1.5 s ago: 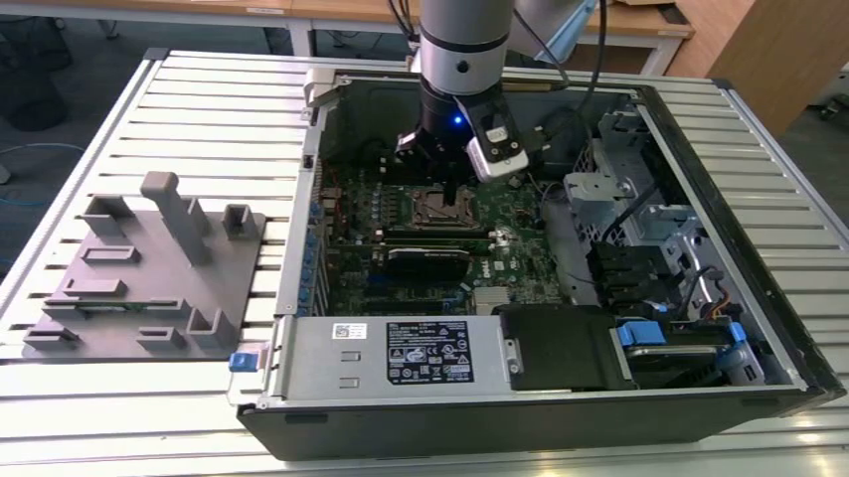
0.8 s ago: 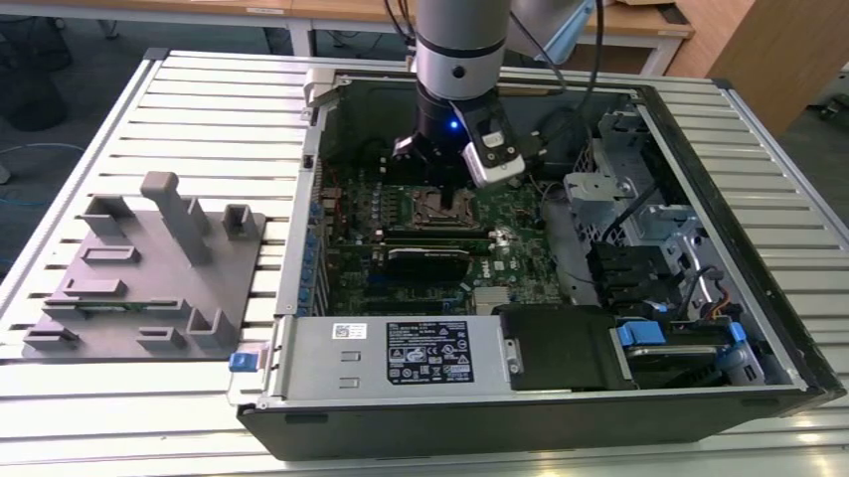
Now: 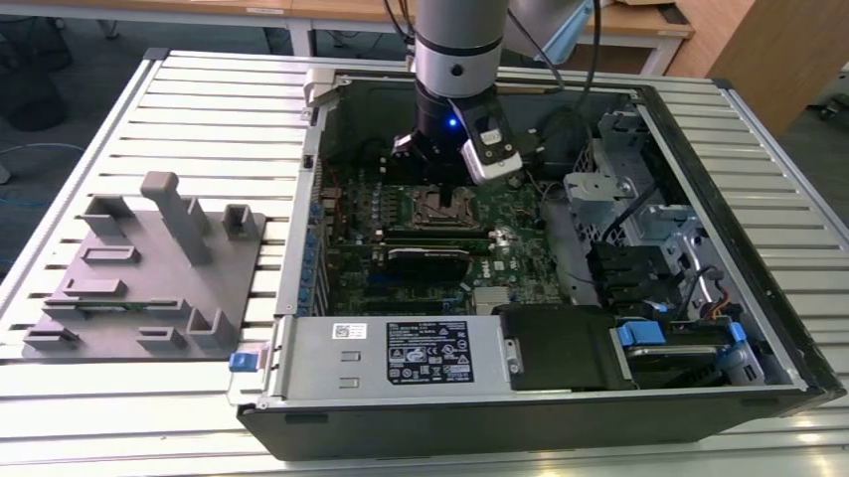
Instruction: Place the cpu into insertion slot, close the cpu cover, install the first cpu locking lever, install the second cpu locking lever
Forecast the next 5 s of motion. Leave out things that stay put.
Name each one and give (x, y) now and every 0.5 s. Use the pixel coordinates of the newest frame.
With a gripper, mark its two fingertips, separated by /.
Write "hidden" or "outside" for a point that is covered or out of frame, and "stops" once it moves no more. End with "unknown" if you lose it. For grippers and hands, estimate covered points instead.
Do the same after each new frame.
gripper: (447, 203)/(447, 203) (447, 205)/(447, 205) (447, 205)/(447, 205) (444, 206)/(443, 206) (444, 208)/(444, 208) (441, 209)/(441, 209) (440, 210)/(439, 210) (439, 210)/(439, 210) stops

